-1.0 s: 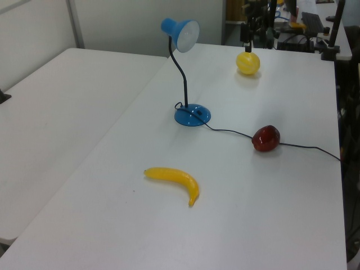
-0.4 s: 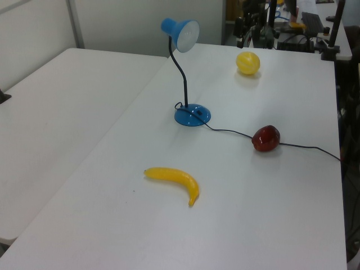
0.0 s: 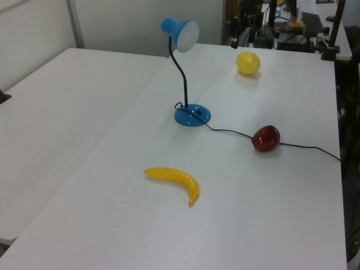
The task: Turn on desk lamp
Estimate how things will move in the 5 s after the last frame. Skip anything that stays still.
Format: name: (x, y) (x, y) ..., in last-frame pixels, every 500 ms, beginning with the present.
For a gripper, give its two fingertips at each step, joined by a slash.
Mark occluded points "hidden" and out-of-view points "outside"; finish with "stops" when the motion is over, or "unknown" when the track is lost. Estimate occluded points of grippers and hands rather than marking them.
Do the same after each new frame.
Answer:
gripper: (250, 43)/(235, 48) (242, 50)/(237, 51) (224, 63)/(223, 64) (207, 93)/(207, 93) (204, 108)/(204, 108) (201, 111)/(201, 111) (198, 107)/(198, 107) (197, 105)/(197, 105) (198, 109)/(198, 109) stops

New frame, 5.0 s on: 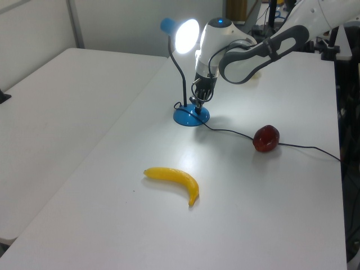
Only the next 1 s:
gripper: (198, 111)/(198, 111) (214, 96)/(214, 96) (251, 70)/(244, 77)

